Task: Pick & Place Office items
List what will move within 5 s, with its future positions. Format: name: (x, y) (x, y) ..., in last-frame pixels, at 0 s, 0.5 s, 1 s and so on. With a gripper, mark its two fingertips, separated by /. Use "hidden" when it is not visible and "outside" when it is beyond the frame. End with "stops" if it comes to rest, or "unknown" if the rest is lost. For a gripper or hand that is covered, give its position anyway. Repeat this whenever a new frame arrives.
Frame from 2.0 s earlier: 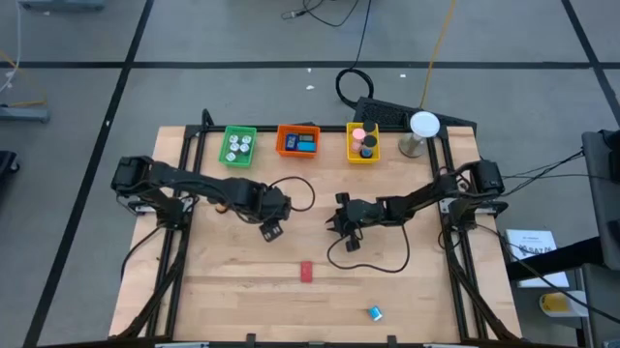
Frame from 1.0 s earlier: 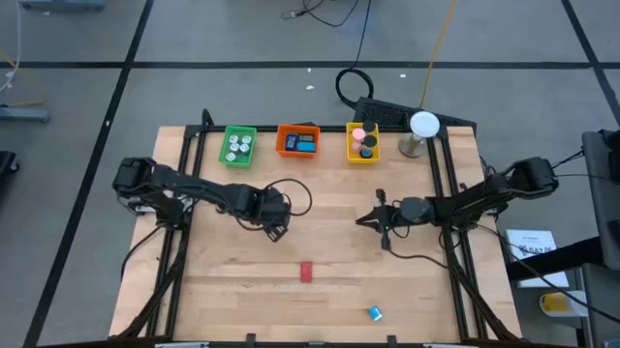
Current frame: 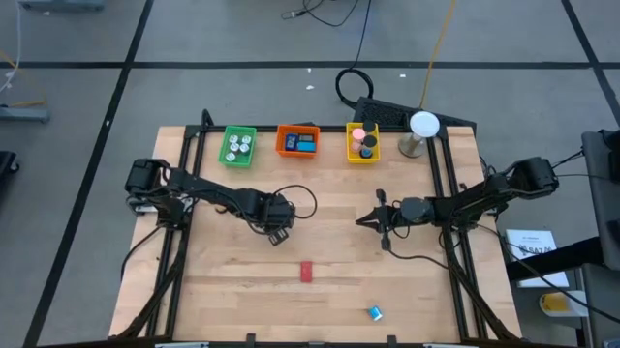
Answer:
robot's left gripper: (269, 216)/(273, 223) (260, 196)/(265, 202) (243, 158)/(250, 161) (238, 157)/(245, 160) (240, 157)/(247, 159) (239, 157)/(247, 160) (238, 151)/(246, 155) (263, 165)/(263, 165) (273, 182)/(274, 183) (246, 202)/(247, 205) (205, 194)/(217, 209)
robot's right gripper: (355, 223)/(355, 222) (355, 223)/(355, 222) (355, 223)/(355, 222) (355, 223)/(355, 222) (355, 223)/(355, 222) (355, 223)/(355, 222) (355, 223)/(355, 222) (354, 222)/(354, 221) (354, 220)/(354, 219) (353, 211)/(353, 210) (352, 210)/(353, 209)

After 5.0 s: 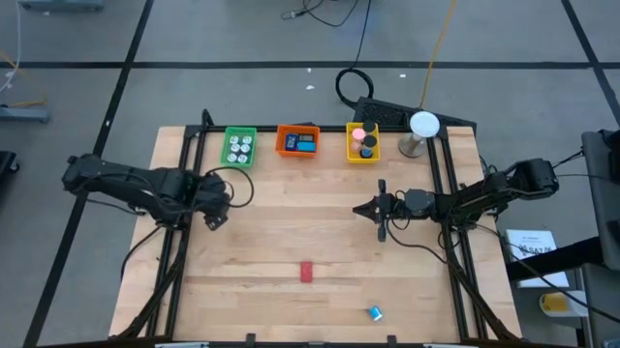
robot's left gripper: (205, 194)/(217, 209) (205, 185)/(219, 200) (208, 192)/(221, 207) (214, 192)/(221, 201) (281, 169)/(286, 180) (320, 170)/(321, 182) (325, 171)/(326, 184) (317, 166)/(317, 182) (302, 179)/(302, 180) (294, 187)/(294, 188) (290, 190)/(290, 191)
robot's right gripper: (352, 210)/(353, 209) (352, 210)/(353, 209) (352, 210)/(353, 209) (352, 210)/(352, 209) (352, 209)/(352, 208) (353, 210)/(353, 209) (353, 210)/(353, 209) (353, 210)/(353, 209) (353, 211)/(353, 209) (343, 198)/(343, 197) (336, 175)/(340, 168)

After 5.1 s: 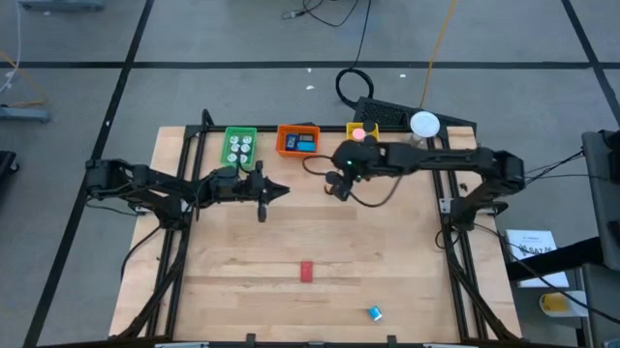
orange tube with black cap: (331, 183) hidden hidden hidden hidden hidden hidden hidden hidden (358, 148) (358, 148)
robot's left gripper: (290, 189)/(290, 191) (290, 189)/(290, 191) (290, 189)/(290, 192) (290, 189)/(290, 191) (290, 189)/(290, 191) (290, 189)/(290, 191) (290, 189)/(290, 191) (290, 189)/(290, 191) (290, 188)/(290, 191) (293, 206)/(293, 208) (305, 252)/(304, 255)
robot's right gripper: (333, 178)/(338, 168) (328, 183)/(338, 166) (326, 183)/(335, 167) (330, 174)/(336, 165) (355, 139)/(363, 131) (355, 144)/(363, 136) (354, 145)/(362, 136) (351, 144)/(360, 135) (359, 133)/(367, 125) (368, 152)/(368, 151) (359, 180)/(359, 180)

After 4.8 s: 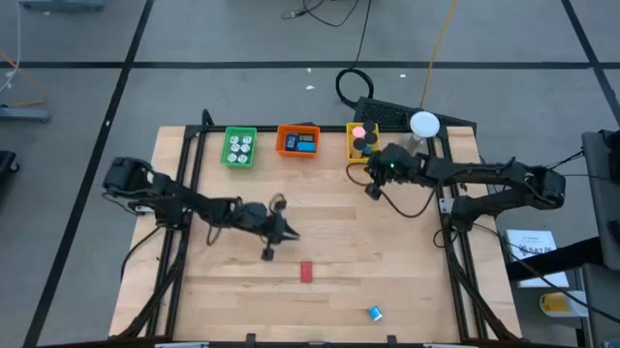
red rectangular eraser: (306, 272) (306, 272) (306, 272) (307, 260) (307, 248) (307, 241) (306, 241) (303, 241) hidden hidden (288, 138)
robot's left gripper: (300, 235)/(299, 238) (309, 264)/(305, 274) (313, 268)/(300, 286) (317, 271)/(305, 285) (316, 250)/(312, 258) (303, 234)/(305, 244) (305, 228)/(317, 245) (295, 227)/(306, 240) (290, 232)/(296, 242) (281, 183)/(287, 190) (284, 138)/(291, 141)
robot's right gripper: (364, 167)/(364, 167) (352, 202)/(352, 202) (351, 211)/(351, 211) (350, 210)/(350, 210) (350, 211)/(350, 211) stops

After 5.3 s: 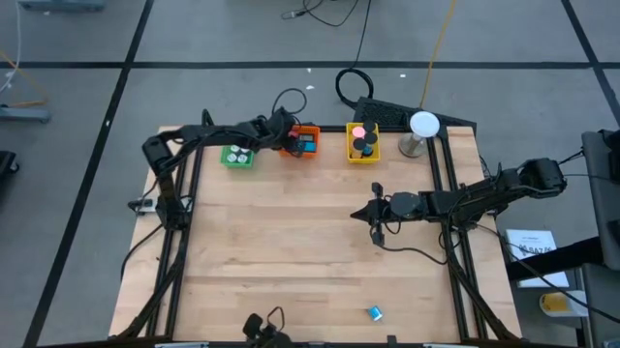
robot's left gripper: (287, 138)/(294, 141) (283, 134)/(294, 141) (304, 189)/(304, 189) (304, 207)/(305, 210) (305, 207)/(305, 209) (305, 207)/(305, 209) (305, 207)/(305, 209) (303, 207)/(303, 207) (302, 206)/(302, 207) (290, 207)/(290, 207) (289, 209)/(290, 210)
robot's right gripper: (350, 215)/(350, 215) (351, 216)/(351, 216) (367, 230)/(367, 230) (383, 270)/(383, 270) (378, 316)/(386, 306) (372, 323)/(382, 311) (374, 320)/(380, 313) (374, 321)/(380, 312) (375, 313)/(379, 307) (341, 253)/(343, 245) (321, 231)/(321, 223)

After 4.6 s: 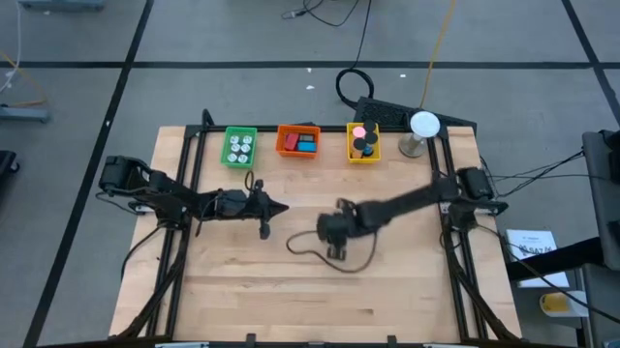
small blue cylinder with white cap: hidden hidden (320, 226) (319, 226) (319, 228) (315, 233) (312, 239) (312, 236) (308, 215) hidden hidden
robot's left gripper: (289, 208)/(289, 209) (290, 212)/(290, 214) (301, 220)/(303, 232) (317, 218)/(318, 236) (320, 225)/(321, 233) (316, 233)/(313, 241) (315, 237)/(312, 244) (316, 235)/(311, 244) (281, 201)/(282, 216) (270, 201)/(271, 206) (270, 203)/(271, 205)
robot's right gripper: (331, 239)/(333, 232) (319, 232)/(320, 222) (327, 241)/(328, 226) (334, 243)/(335, 229) (334, 241)/(335, 226) (330, 245)/(329, 228) (313, 243)/(310, 231) (311, 243)/(310, 236) (308, 218)/(308, 209) (299, 211)/(300, 203) (295, 215)/(296, 206)

